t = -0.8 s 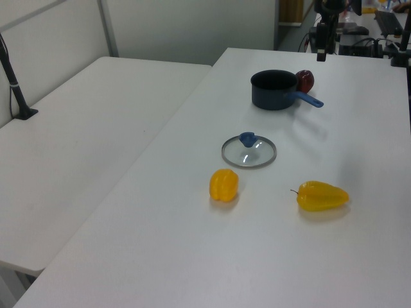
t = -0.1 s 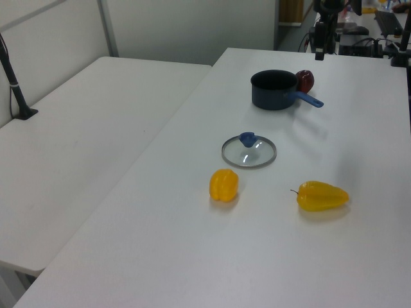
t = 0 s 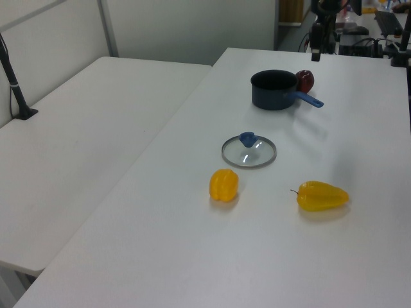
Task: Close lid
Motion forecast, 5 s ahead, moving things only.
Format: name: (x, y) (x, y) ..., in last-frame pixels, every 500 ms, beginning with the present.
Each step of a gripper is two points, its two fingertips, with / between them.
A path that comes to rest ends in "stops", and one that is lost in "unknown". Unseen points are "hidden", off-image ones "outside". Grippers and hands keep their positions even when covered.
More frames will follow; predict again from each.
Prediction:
glass lid with blue knob: (249, 150) (249, 150) (249, 150) (249, 150) (248, 150) (250, 128) (257, 95) (271, 76) (274, 72) (273, 76) (273, 78)
gripper: (324, 48)/(316, 61) (291, 82)/(282, 95) (265, 120)/(253, 133) (258, 132)/(245, 144) (254, 137)/(246, 146) (252, 127)/(243, 136) (263, 77)/(251, 84) (281, 63)/(269, 68) (283, 60)/(271, 65) (281, 65)/(269, 69) (280, 67)/(268, 72)

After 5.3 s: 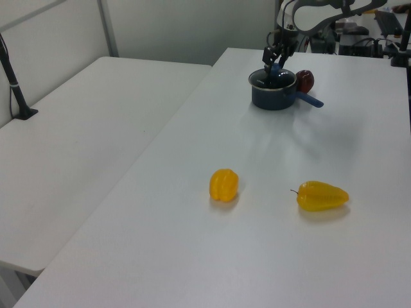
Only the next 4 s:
gripper: (280, 67)/(268, 72) (281, 67)/(269, 71) (281, 67)/(270, 71) (282, 67)/(270, 71) (282, 67)/(270, 71) (285, 68)/(273, 72) (291, 68)/(273, 74) (284, 59)/(267, 67) (303, 49)/(289, 61)

